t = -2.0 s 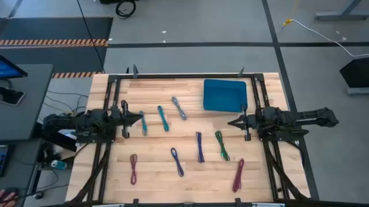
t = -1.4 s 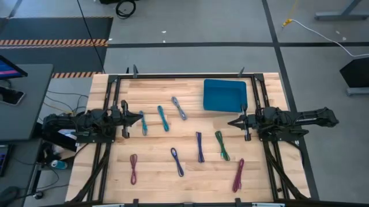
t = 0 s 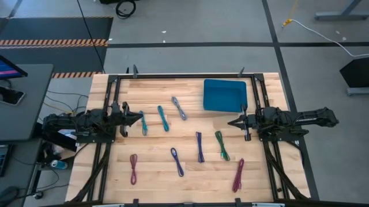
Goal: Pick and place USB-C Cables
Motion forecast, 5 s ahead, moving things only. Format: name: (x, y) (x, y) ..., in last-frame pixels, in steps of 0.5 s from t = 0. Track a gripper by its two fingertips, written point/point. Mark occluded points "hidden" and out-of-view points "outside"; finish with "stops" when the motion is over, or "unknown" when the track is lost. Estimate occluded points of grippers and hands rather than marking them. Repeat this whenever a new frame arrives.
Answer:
green coiled cable: (223, 145) (223, 145) (223, 145) (223, 145) (223, 145) (223, 145) (223, 145) (223, 145) (222, 146) (219, 143) (211, 123)
robot's left gripper: (143, 115)/(143, 116) (143, 113)/(143, 113) (137, 103)/(137, 104) (134, 100)/(134, 104) (128, 92)/(130, 99) (132, 86)/(135, 96) (133, 87)/(136, 97) stops
robot's right gripper: (227, 123)/(227, 123) (229, 119)/(229, 119) (252, 98)/(252, 98) (228, 98)/(228, 93) (215, 107)/(217, 103) (216, 132)/(220, 128) (224, 148)/(229, 144) (224, 157)/(230, 152) (224, 159)/(231, 155) (228, 157)/(229, 157) (211, 139)/(212, 138)

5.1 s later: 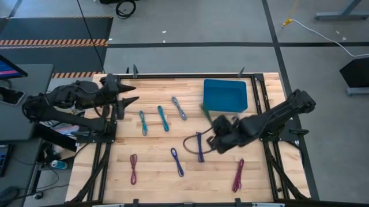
green coiled cable: (209, 120) (225, 91) (222, 85) (224, 94) (227, 103) (226, 105) stops
robot's left gripper: (137, 88)/(140, 98) (143, 91)/(146, 100) (143, 91)/(146, 100) (143, 91)/(146, 100) (143, 91)/(146, 100) (143, 91)/(146, 100) (142, 92)/(146, 99) (135, 104)/(142, 109) (138, 119)/(146, 122) (138, 126)/(146, 129) (142, 132)/(149, 133)
robot's right gripper: (215, 130)/(216, 129) (235, 101)/(235, 100) (233, 87)/(233, 87) (235, 96)/(235, 95) (235, 106)/(235, 106) (234, 107)/(234, 106) (230, 104)/(230, 100) (203, 89)/(203, 84) (201, 92)/(199, 86) (205, 109)/(202, 103) (206, 114)/(202, 108)

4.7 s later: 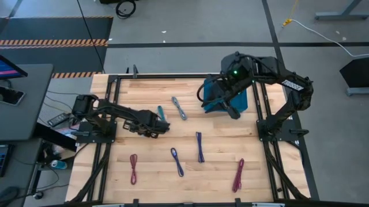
light teal coiled cable: (143, 123) hidden (145, 119) (145, 119) (145, 119) (144, 119) (144, 119) (151, 110) (155, 101) (155, 96) (155, 95)
robot's left gripper: (135, 130)/(143, 133) (142, 129)/(149, 130) (142, 123)/(149, 123) (142, 123)/(149, 122) (142, 124)/(149, 122) (142, 126)/(149, 124) (145, 124)/(146, 124) (155, 122)/(156, 122) (154, 107)/(154, 108) stops
robot's right gripper: (206, 113)/(203, 108) (206, 114)/(203, 108) (206, 114)/(203, 108) (207, 115)/(204, 110) (208, 116)/(205, 111) (208, 116)/(205, 111) (208, 116)/(204, 110) (208, 103)/(207, 99) (205, 82)/(206, 78) (173, 81)/(174, 74) (162, 92)/(162, 83)

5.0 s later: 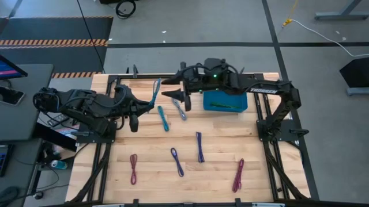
light teal coiled cable: (155, 95) (155, 95) (156, 98) (187, 91) (218, 84) (223, 85) (223, 88) (223, 92) (225, 96) (225, 99) (225, 101)
robot's left gripper: (153, 105)/(154, 106) (153, 105)/(154, 106) (154, 104)/(156, 107) (155, 110)/(157, 118) stops
robot's right gripper: (162, 92)/(162, 83) (156, 98)/(154, 88) (155, 96)/(154, 95) (166, 84)/(166, 83) (215, 82)/(215, 81) (223, 85)/(223, 84) (217, 84)/(217, 84) (224, 99)/(224, 98) (227, 97)/(227, 96) (225, 101)/(225, 100) (226, 108)/(226, 107)

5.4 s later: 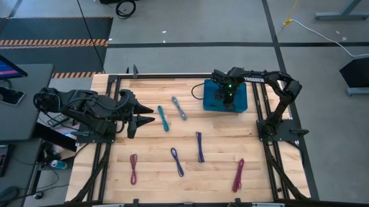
teal coiled cable: (163, 118) (163, 118) (163, 118) (163, 118) (163, 118) (163, 118) (164, 117) (165, 115) (166, 113) (172, 101) (177, 92)
robot's left gripper: (154, 112)/(155, 119) (151, 101)/(155, 108) (152, 108)/(158, 113) (167, 128)/(165, 133) (165, 113)/(163, 120) (165, 118)/(160, 125) (172, 117)/(168, 123) (168, 120)/(167, 122) (174, 115)/(174, 116) (173, 99)/(173, 100) (178, 90)/(178, 91)
robot's right gripper: (225, 108)/(225, 106) (215, 95)/(215, 93) (201, 83)/(201, 80) (201, 93)/(200, 89) (197, 100)/(195, 96) (203, 95)/(199, 91) (210, 94)/(206, 90) (211, 93)/(206, 90) (211, 94)/(208, 91) (223, 81)/(223, 81) (212, 84)/(212, 83)

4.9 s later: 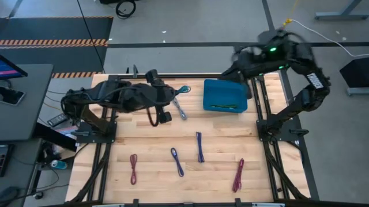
teal coiled cable: (178, 92) (175, 90) (174, 91) (174, 90) (175, 90) (175, 90) (176, 91) (194, 90) (217, 88) (235, 89) (232, 98)
robot's left gripper: (177, 91)/(178, 92) (175, 89)/(175, 90) (174, 91)/(174, 92) (174, 90)/(174, 91) (175, 92)/(175, 93) (175, 92)/(176, 93) (175, 90)/(177, 95) (171, 92)/(173, 101) (159, 98)/(163, 106) stops
robot's right gripper: (217, 80)/(217, 79) (200, 87)/(200, 87) (195, 83)/(196, 76) (184, 98)/(183, 89) (181, 94)/(180, 84) (181, 95)/(179, 86) (182, 93)/(181, 91) (193, 70)/(193, 69) (224, 66)/(225, 65) (229, 84)/(230, 83) (224, 93)/(225, 92)

